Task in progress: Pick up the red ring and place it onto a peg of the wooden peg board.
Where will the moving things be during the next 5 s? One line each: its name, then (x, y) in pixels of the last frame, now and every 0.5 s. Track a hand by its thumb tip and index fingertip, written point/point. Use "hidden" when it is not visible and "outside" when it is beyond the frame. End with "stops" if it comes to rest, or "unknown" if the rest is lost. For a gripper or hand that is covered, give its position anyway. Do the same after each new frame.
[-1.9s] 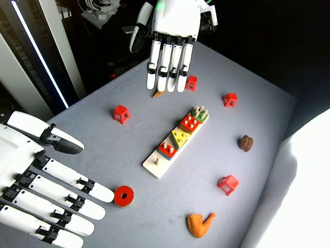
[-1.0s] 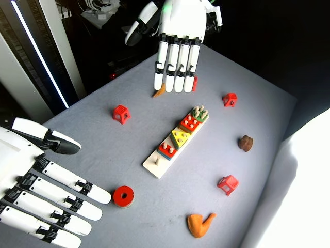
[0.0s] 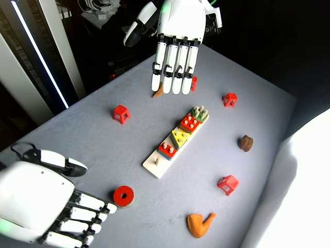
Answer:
red ring: (124, 196) (124, 196) (124, 196) (124, 196) hidden hidden hidden hidden (115, 201) stops
left robot hand: (85, 170)/(115, 209) (101, 178)/(132, 220) (111, 185)/(141, 222) (116, 189)/(144, 218) (119, 188)/(146, 210) (121, 187)/(147, 202) (121, 186)/(150, 201) (118, 183)/(153, 203) (115, 182)/(155, 206) (112, 186)/(149, 214) (109, 190)/(142, 218)
right robot hand: (127, 44)/(155, 89) (130, 46)/(158, 89) (133, 46)/(161, 89) (135, 47)/(163, 89) (136, 47)/(165, 89) (138, 47)/(167, 89) (138, 47)/(167, 90) (138, 47)/(167, 90) (138, 48)/(167, 90) (139, 48)/(169, 90) (140, 48)/(170, 90)

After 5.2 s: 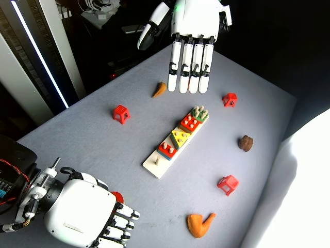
red ring: (114, 202) (115, 203) (118, 198) hidden hidden hidden hidden hidden hidden hidden (156, 160)
left robot hand: (108, 192)/(137, 216) (107, 196)/(131, 213) (109, 193)/(130, 206) (118, 183)/(139, 195) (130, 171)/(151, 181) (143, 160)/(162, 168) (147, 155)/(167, 162) (146, 154)/(171, 161) (145, 152)/(174, 160) (144, 149)/(179, 158) (127, 144)/(161, 159)

